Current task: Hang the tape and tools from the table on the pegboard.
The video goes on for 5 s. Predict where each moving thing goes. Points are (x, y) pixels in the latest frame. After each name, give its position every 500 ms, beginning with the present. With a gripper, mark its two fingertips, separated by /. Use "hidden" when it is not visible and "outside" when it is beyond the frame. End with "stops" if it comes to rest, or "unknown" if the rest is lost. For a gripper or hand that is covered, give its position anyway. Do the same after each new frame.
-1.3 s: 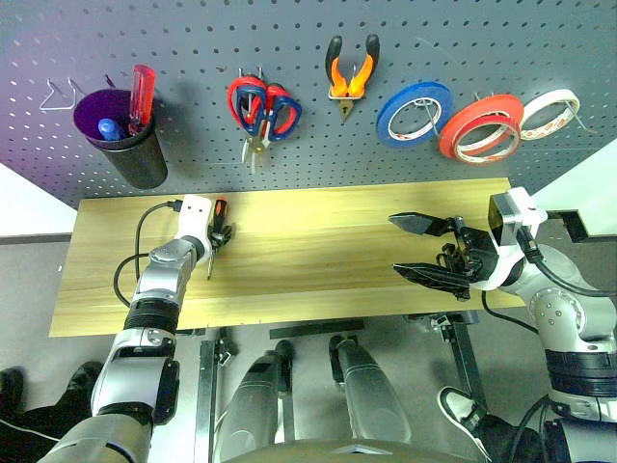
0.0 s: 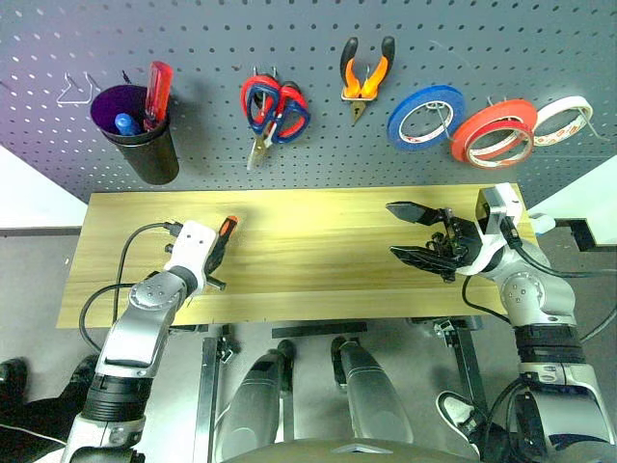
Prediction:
black and orange screwdriver: (215, 252) (216, 188) (217, 112) (182, 69) (150, 79) (149, 93) (156, 111) (148, 126) (133, 141) (115, 148) (93, 145)
left gripper: (214, 240)/(225, 244) (214, 177)/(226, 184) (212, 103)/(226, 112) (176, 57)/(193, 69) (144, 67)/(161, 77) (143, 81)/(160, 91) (150, 102)/(166, 110) (141, 118)/(158, 125) (124, 134)/(142, 138) (106, 143)/(124, 144) (85, 141)/(103, 141)
right gripper: (386, 205)/(389, 249) (384, 202)/(385, 244) (381, 201)/(379, 241) (380, 199)/(380, 238) (385, 202)/(386, 240) (390, 205)/(391, 244) (393, 208)/(394, 247) (394, 207)/(395, 246) (394, 204)/(395, 243) stops

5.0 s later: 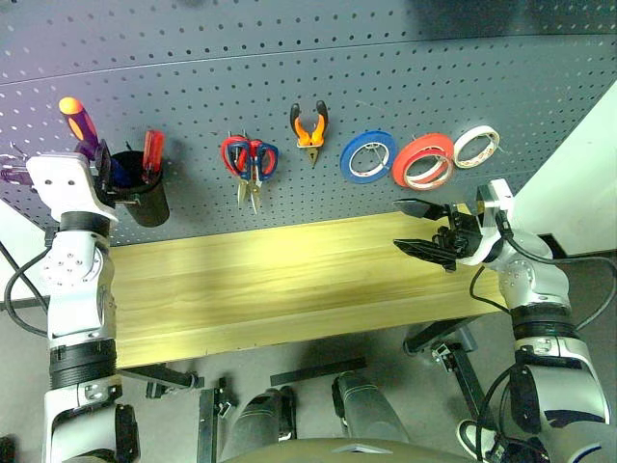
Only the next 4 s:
black and orange screwdriver: (93, 145) (103, 139) (113, 130) (120, 146) (129, 157) (139, 151) (140, 152) (139, 156) (148, 162)
left gripper: (85, 141)/(103, 141) (94, 136)/(113, 136) (104, 126)/(123, 127) (100, 136)/(129, 139) (95, 143)/(137, 148) (102, 133)/(162, 144) (149, 131)/(207, 154) (251, 207)/(282, 233) (243, 223)/(273, 242)
right gripper: (393, 203)/(393, 241) (393, 203)/(393, 241) (392, 203)/(392, 240) (392, 202)/(392, 240) (392, 202)/(391, 239) (392, 199)/(390, 236) (391, 193)/(388, 228) (392, 194)/(388, 228) (386, 198)/(379, 231)

